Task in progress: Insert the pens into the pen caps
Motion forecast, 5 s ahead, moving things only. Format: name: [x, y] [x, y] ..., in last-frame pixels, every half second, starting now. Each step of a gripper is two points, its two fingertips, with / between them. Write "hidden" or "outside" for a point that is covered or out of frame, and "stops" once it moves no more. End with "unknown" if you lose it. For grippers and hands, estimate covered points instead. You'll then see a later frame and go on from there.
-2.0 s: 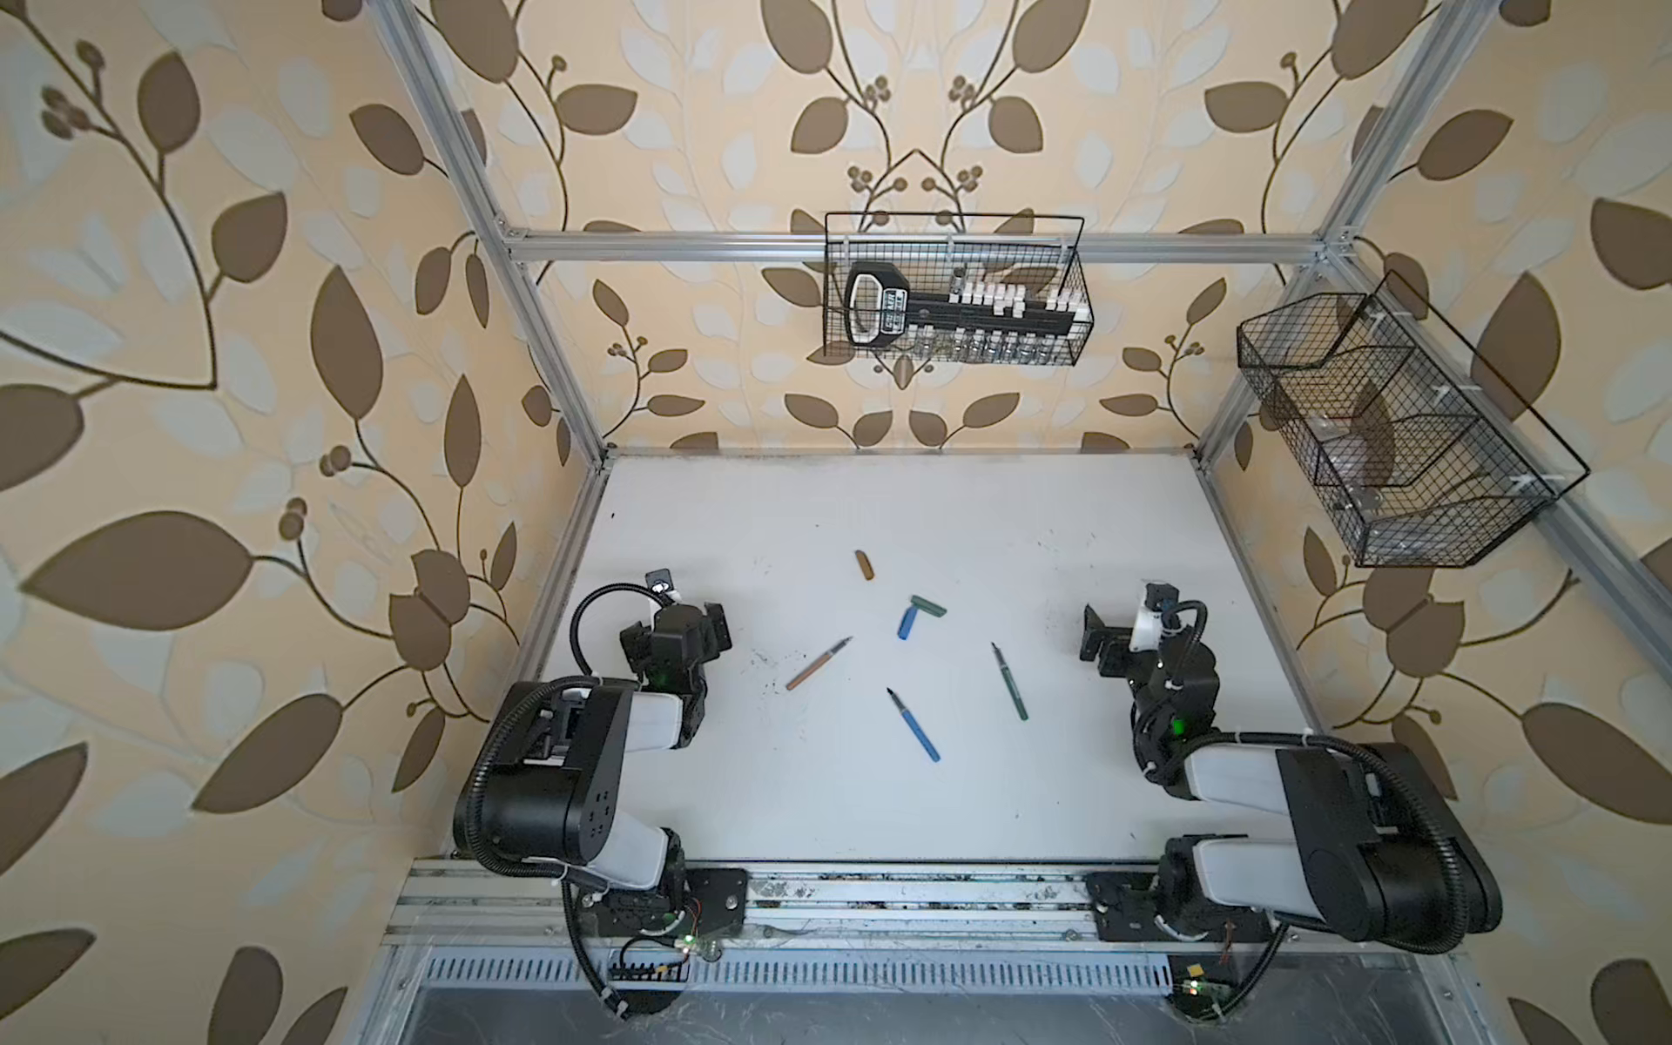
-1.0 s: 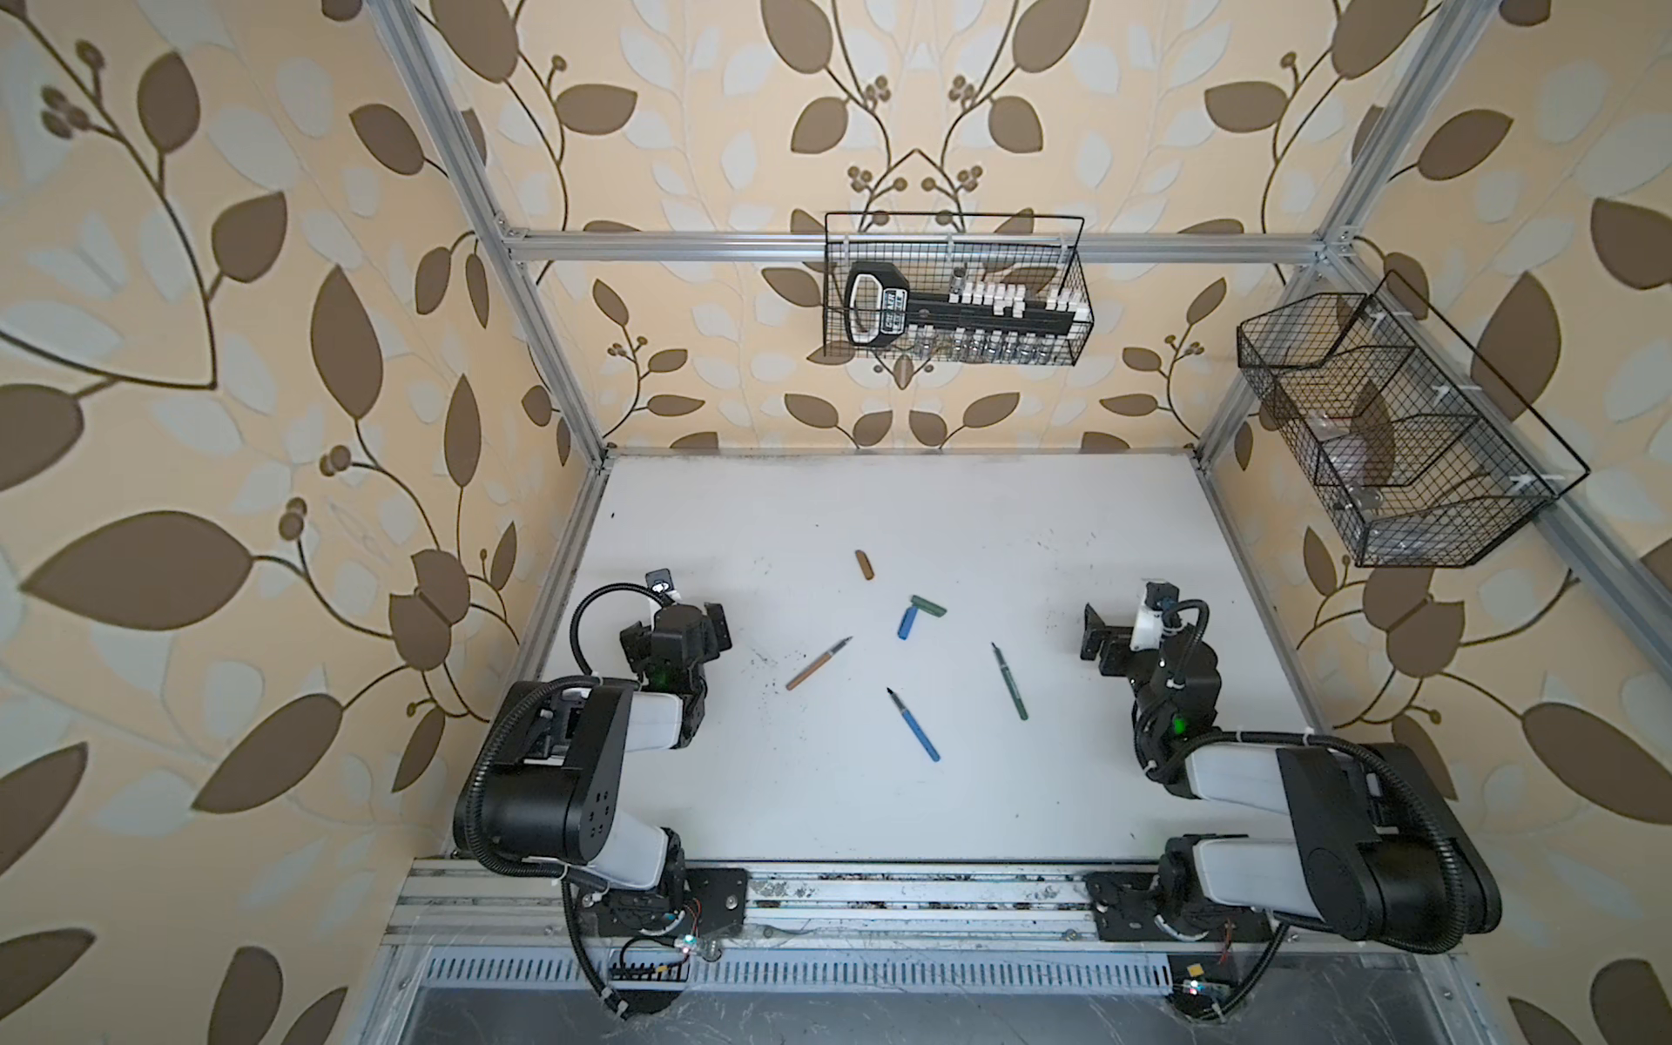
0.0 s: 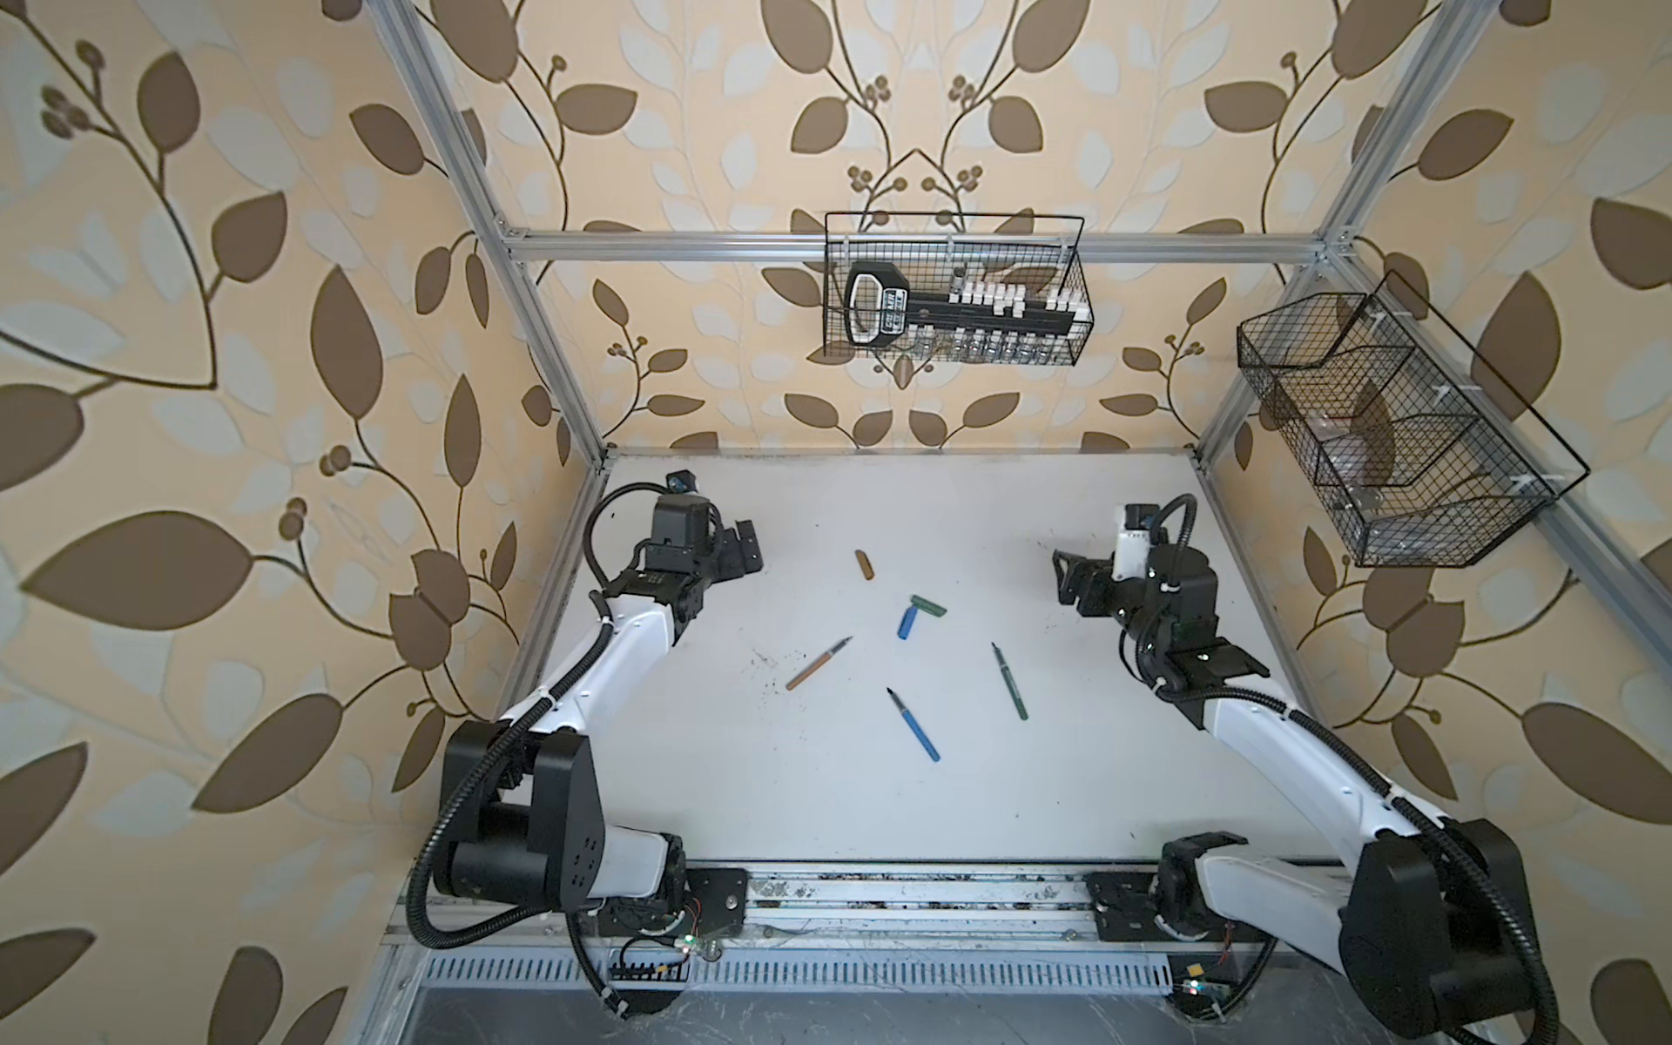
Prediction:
orange pen: [818, 661] [818, 661] [818, 661] hidden hidden [833, 669] [834, 669] [839, 669] [855, 669] [865, 669] hidden
robot's left gripper: [692, 553]/[755, 540] [778, 647]/[837, 654] [796, 661]/[835, 671] [801, 680]/[830, 688] [811, 688]/[834, 691] [826, 690]/[849, 695] [826, 680]/[846, 684] [833, 679]/[840, 681] [857, 679]/[864, 680] [871, 676]/[881, 678] [868, 690]/[887, 695]
robot's right gripper: [1055, 557]/[1109, 557] [1010, 649]/[1059, 643] [1017, 669]/[1067, 669] [1018, 671]/[1069, 673] [1017, 671]/[1068, 673] [1015, 671]/[1066, 674] [1014, 670]/[1064, 673] [1008, 670]/[1058, 673] [973, 674]/[1021, 677] [921, 653]/[962, 659] [939, 639]/[978, 646]

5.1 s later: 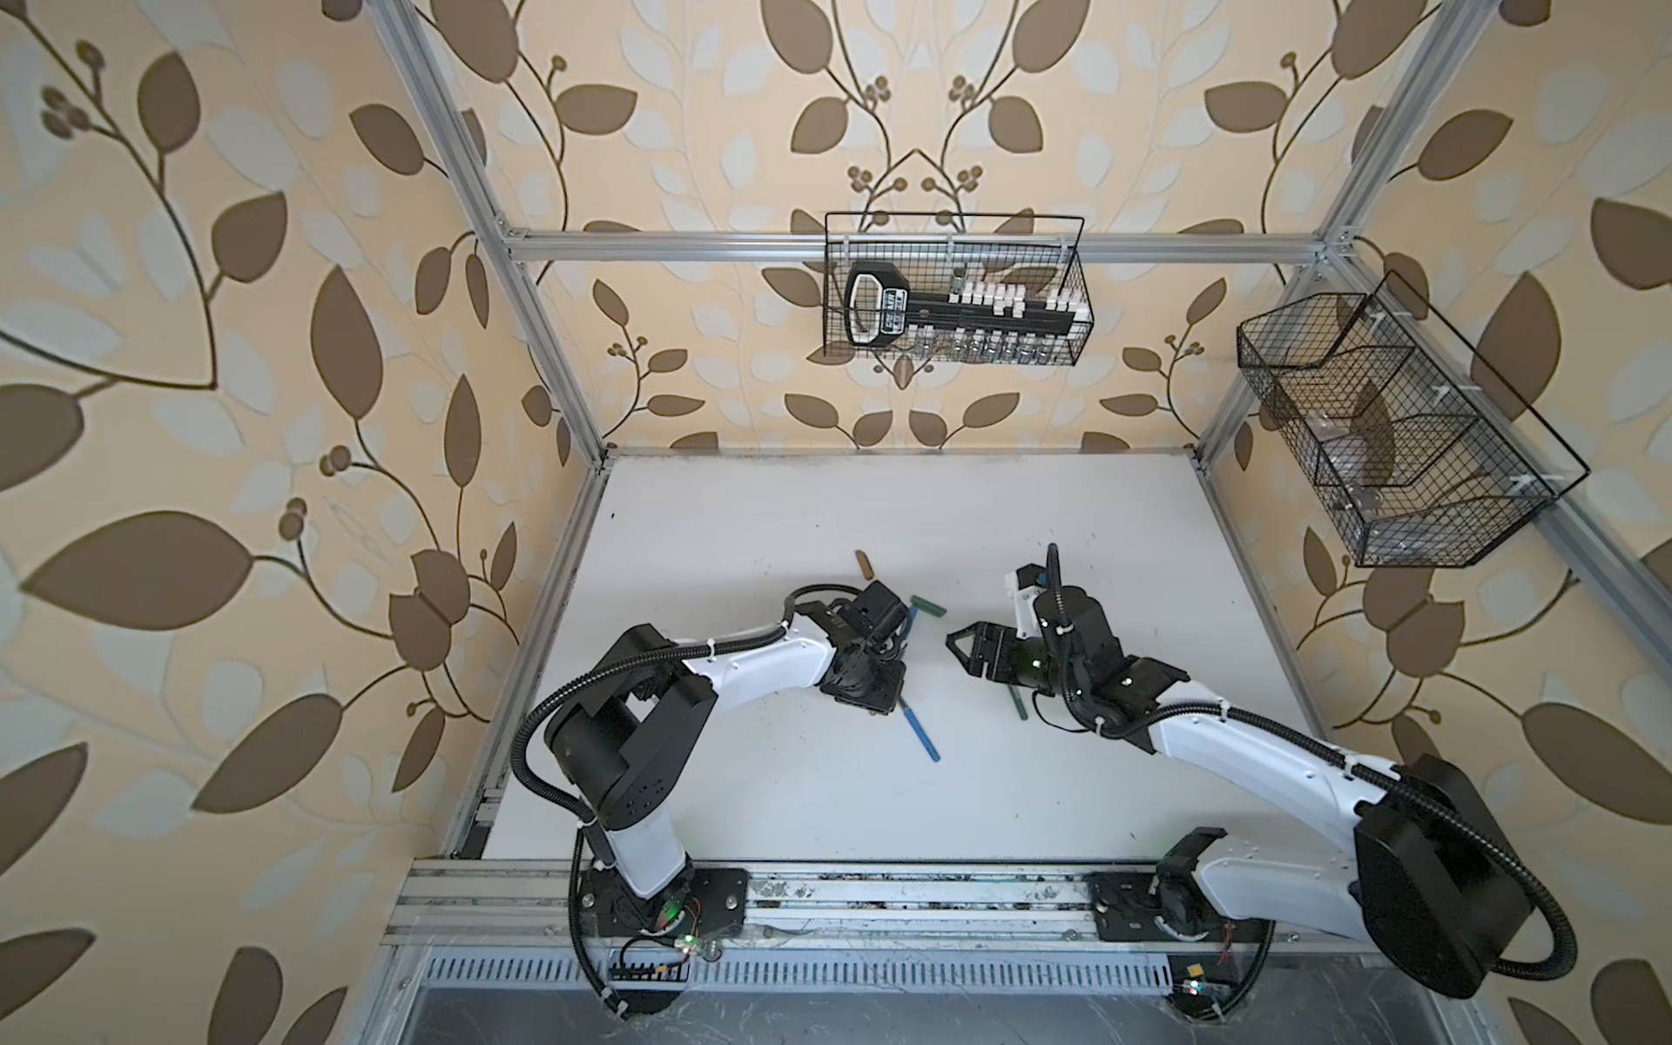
robot's left gripper: [872, 695]/[893, 701] [870, 701]/[886, 707] [874, 701]/[880, 703] [876, 699]/[881, 701] [879, 685]/[882, 687] [878, 686]/[882, 687] [879, 688]/[883, 689] [879, 685]/[885, 688] [840, 656]/[895, 671] [873, 671]/[910, 684] [901, 672]/[924, 679]
robot's right gripper: [949, 641]/[988, 649] [974, 654]/[1013, 663] [969, 662]/[1012, 669] [931, 664]/[970, 673] [900, 647]/[931, 662] [887, 631]/[910, 647] [877, 627]/[893, 640] [881, 633]/[884, 636] stops

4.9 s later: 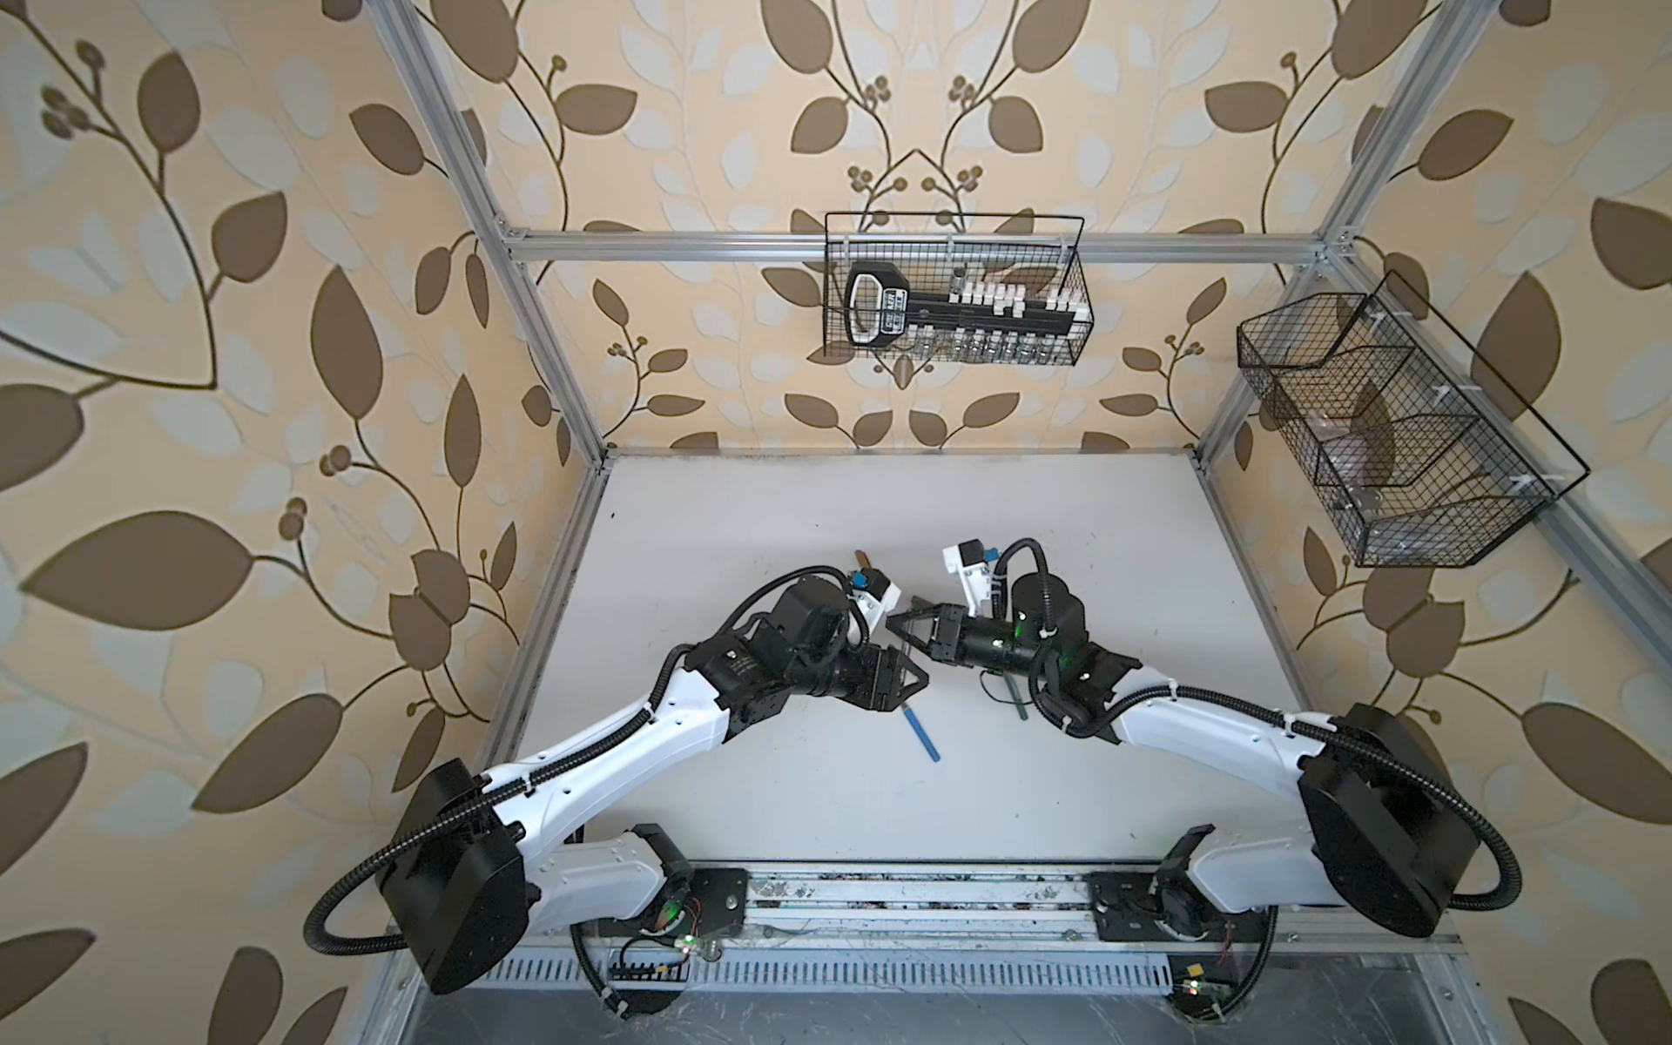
orange pen: [907, 656] [907, 656] [890, 645] [873, 633] [852, 626] [829, 632] [825, 636] [822, 637] [815, 632] [810, 632] [823, 640]
robot's left gripper: [898, 671]/[926, 680] [908, 678]/[928, 684] [910, 679]/[918, 681] [907, 677]/[913, 678] [852, 662]/[858, 663] [832, 670]/[838, 671] stops
robot's right gripper: [889, 623]/[891, 623] [890, 618]/[892, 619] [891, 616]/[893, 616] [891, 619]/[901, 620] [910, 540]/[937, 538] [866, 551]/[888, 547] [848, 560]/[871, 554] [848, 564]/[867, 557] [855, 580]/[865, 575] [893, 662]/[905, 655] [895, 656]/[914, 646]

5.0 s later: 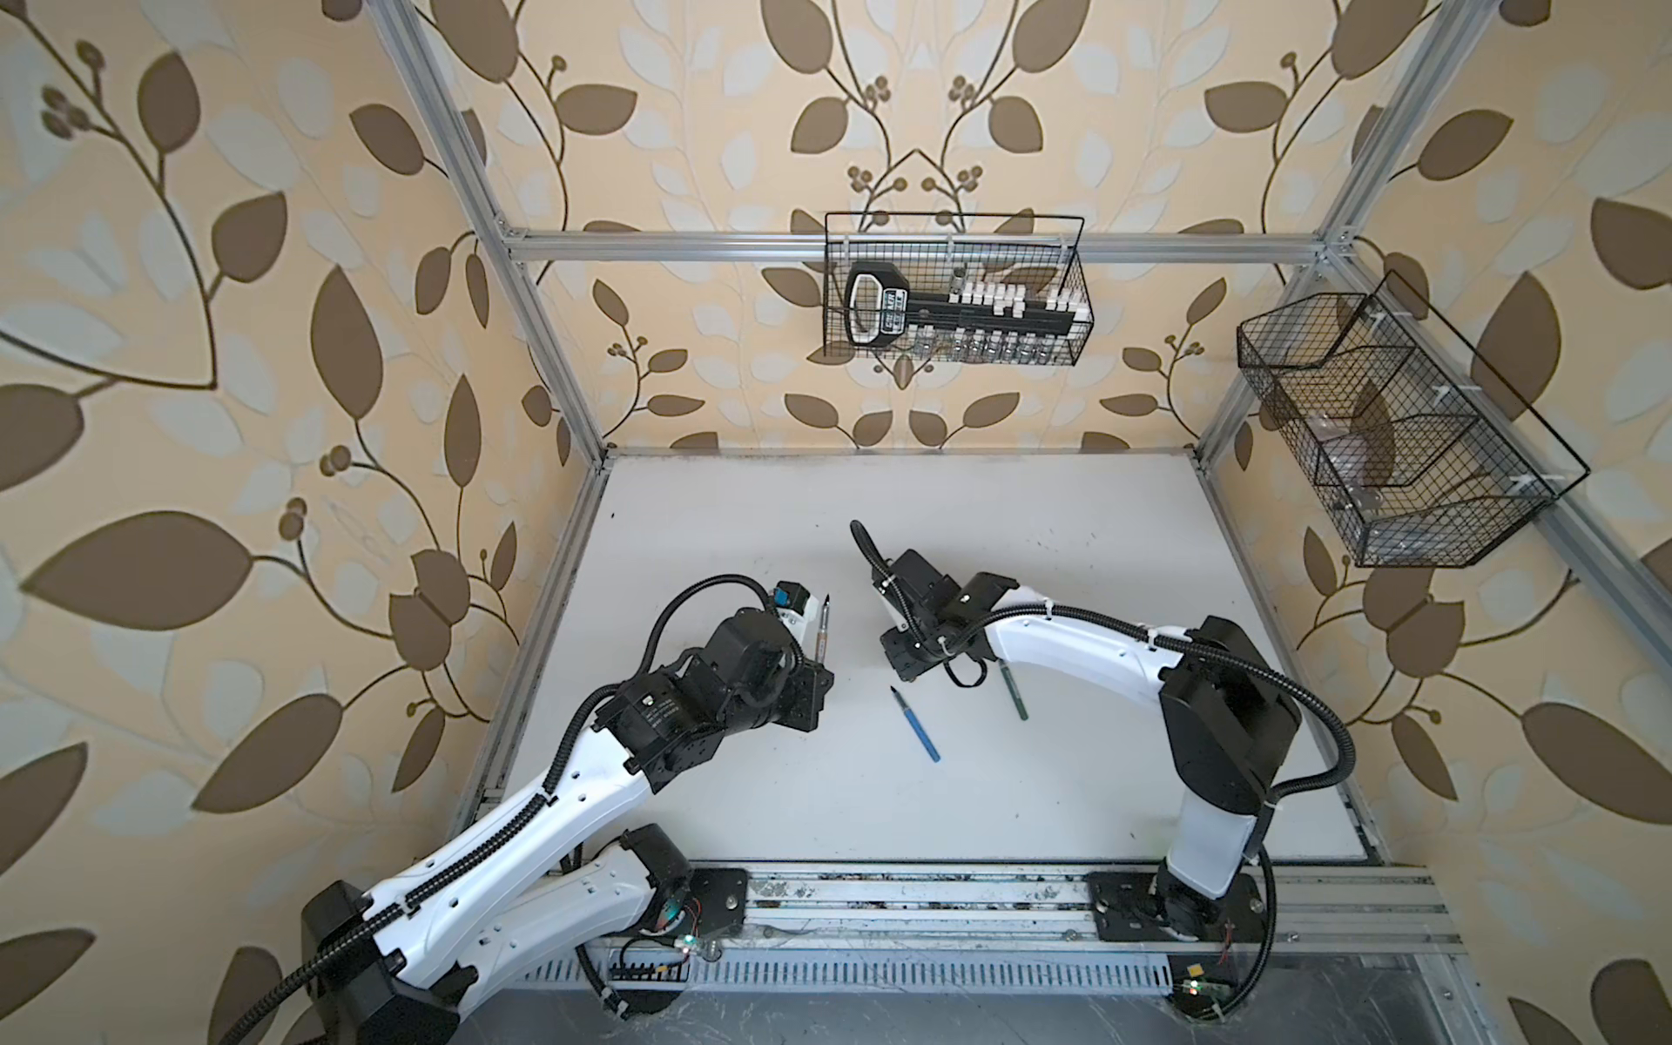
orange pen cap: hidden [901, 666] [902, 665] [903, 664] [904, 664] [904, 664] hidden hidden hidden hidden [935, 653]

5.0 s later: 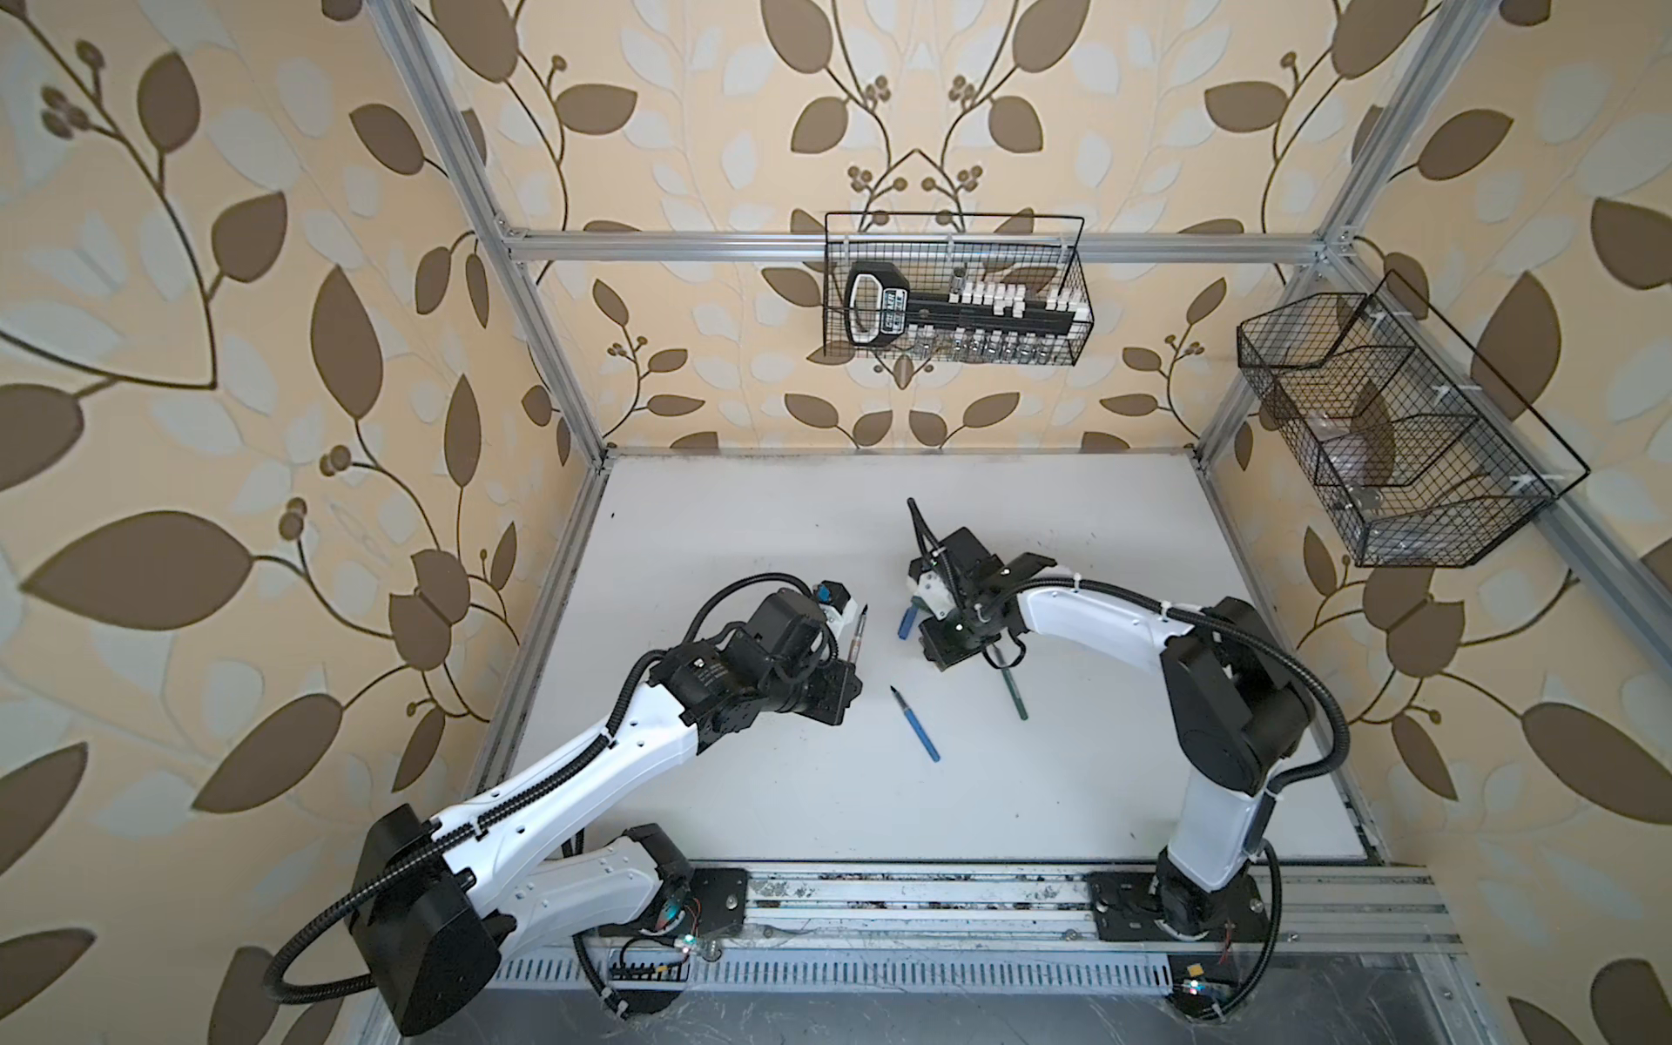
orange pen: [854, 648] [886, 645] [911, 650] [932, 639] [947, 632] [956, 628] stops
orange pen cap: [935, 653] [954, 617] [961, 588] [984, 566] [990, 534] [990, 516] [982, 528] [990, 528] [980, 543] stops
robot's left gripper: [853, 686]/[859, 688] [885, 683]/[891, 685] [914, 693]/[920, 696] [934, 672]/[940, 676] [947, 657]/[953, 662] [956, 654]/[962, 659] stops
robot's right gripper: [927, 654]/[935, 651] [947, 616]/[953, 616] [960, 576]/[966, 578] [985, 559]/[990, 560] [987, 524]/[993, 524] [983, 503]/[989, 501] [977, 525]/[983, 523] [985, 526]/[990, 523] [975, 540]/[980, 538] stops

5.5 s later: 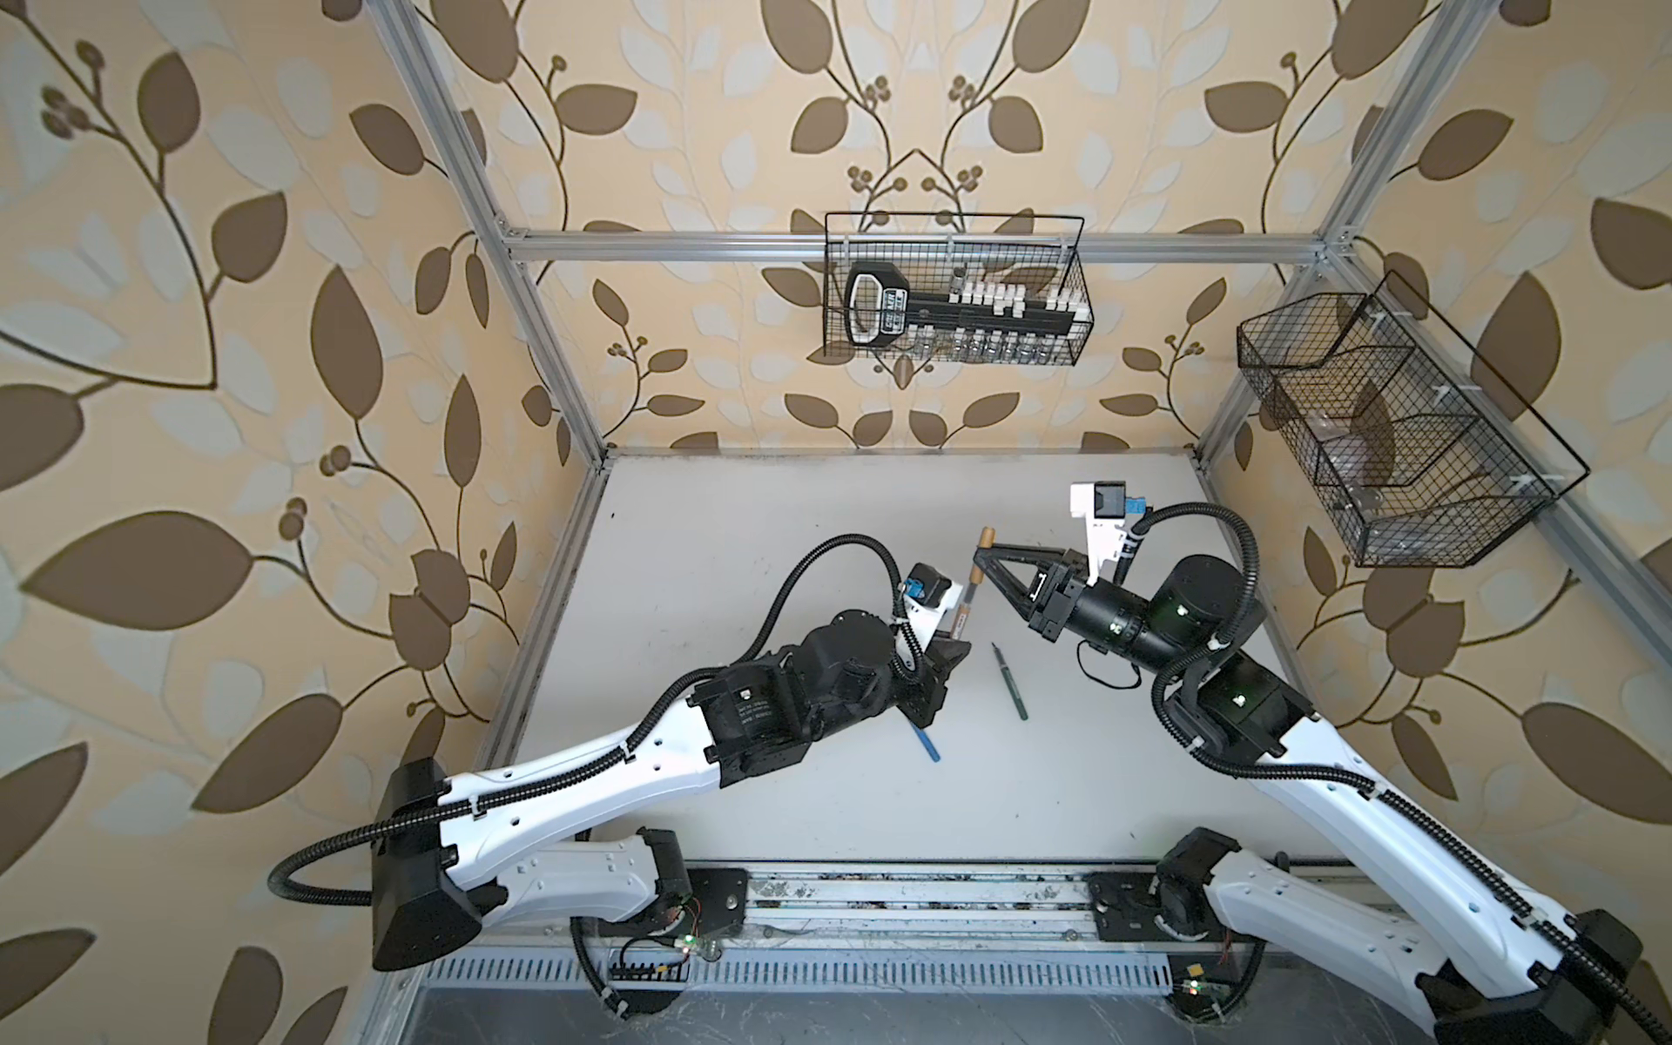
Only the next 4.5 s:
orange pen cap: [982, 554] [974, 564] [974, 564] [976, 572] [978, 580] [979, 583] [978, 584] [975, 585] [969, 597] [964, 611]
robot's right gripper: [977, 554]/[981, 551] [971, 564]/[975, 560] [956, 588]/[973, 576] [992, 542]/[1008, 529] [981, 545]/[997, 532] [967, 549]/[981, 539] [965, 556]/[973, 550] [963, 552]/[966, 550] [966, 563]/[969, 562] [966, 587]/[969, 588]

